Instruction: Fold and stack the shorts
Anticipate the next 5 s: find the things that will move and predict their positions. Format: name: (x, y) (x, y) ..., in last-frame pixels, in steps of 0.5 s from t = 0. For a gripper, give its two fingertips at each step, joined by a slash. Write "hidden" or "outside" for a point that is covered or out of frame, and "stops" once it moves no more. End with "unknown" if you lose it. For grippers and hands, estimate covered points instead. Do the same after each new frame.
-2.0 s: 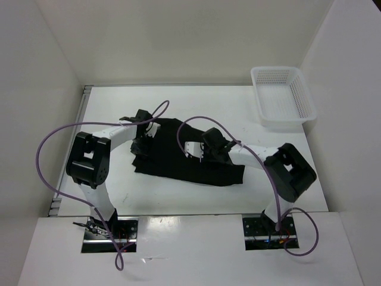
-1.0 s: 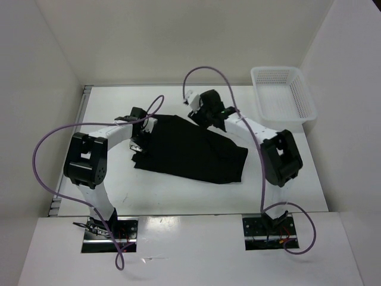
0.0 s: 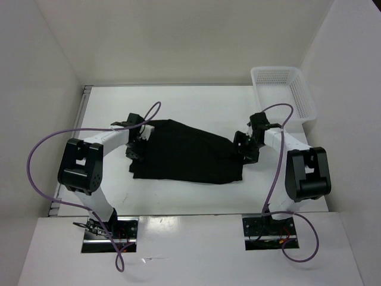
black shorts: (182, 156) (178, 155) (175, 154) (175, 150) (186, 142) (213, 127) (219, 122) (209, 126) (201, 129) (193, 134) (190, 132)
robot's left gripper: (137, 162)/(143, 163) (128, 165)/(134, 166) (127, 168)/(133, 168) (125, 157)/(131, 158) (143, 136)/(150, 138) (162, 137)/(168, 140) (172, 138)/(178, 141) (180, 137)/(181, 137) (180, 137)/(180, 137) (168, 140)/(172, 141) (160, 141)/(165, 142)
robot's right gripper: (229, 157)/(242, 163) (226, 161)/(239, 165) (224, 161)/(229, 161) (224, 150)/(224, 150) (235, 131)/(235, 130) (251, 111)/(252, 110) (251, 103)/(252, 103) (225, 103)/(225, 102) (201, 118)/(201, 118) (195, 132)/(196, 132) (174, 155)/(182, 145)

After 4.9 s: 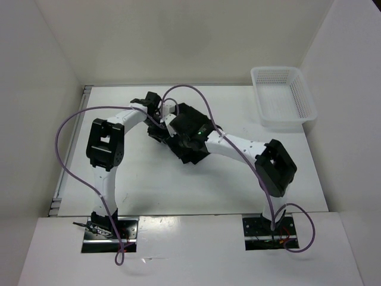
black shorts: (190, 132) (190, 132) (192, 132) (192, 131) (191, 130) (189, 129) (188, 130) (187, 130) (185, 132) (184, 137) (184, 137)
robot's left gripper: (161, 141)/(166, 143) (156, 131)/(164, 133) (167, 139)/(175, 141) (173, 142)/(174, 143) (178, 129)/(178, 129) (168, 112)/(168, 112) (162, 129)/(162, 129) (160, 128)/(161, 129) (158, 125)/(160, 125) (151, 123)/(157, 124) (149, 115)/(157, 118)
robot's right gripper: (176, 153)/(184, 145) (182, 152)/(189, 140) (190, 155)/(196, 141) (195, 153)/(197, 147) (197, 144)/(197, 143) (190, 130)/(190, 130) (181, 151)/(183, 146) (175, 138)/(179, 132) (198, 143)/(201, 139) (188, 149)/(192, 145) (201, 126)/(208, 122)

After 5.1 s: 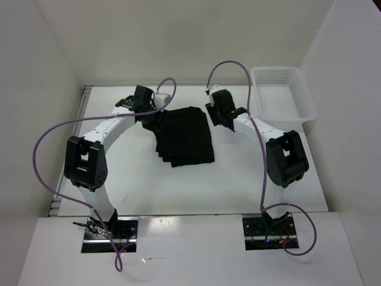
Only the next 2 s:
robot's left gripper: (157, 130)/(165, 133) (156, 152)/(163, 154) (131, 115)/(147, 120) (87, 131)/(109, 130) (85, 132)/(107, 130)
robot's right gripper: (214, 119)/(222, 116) (233, 104)/(252, 98) (262, 118)/(282, 114) (267, 131)/(288, 129) (267, 137)/(289, 136)

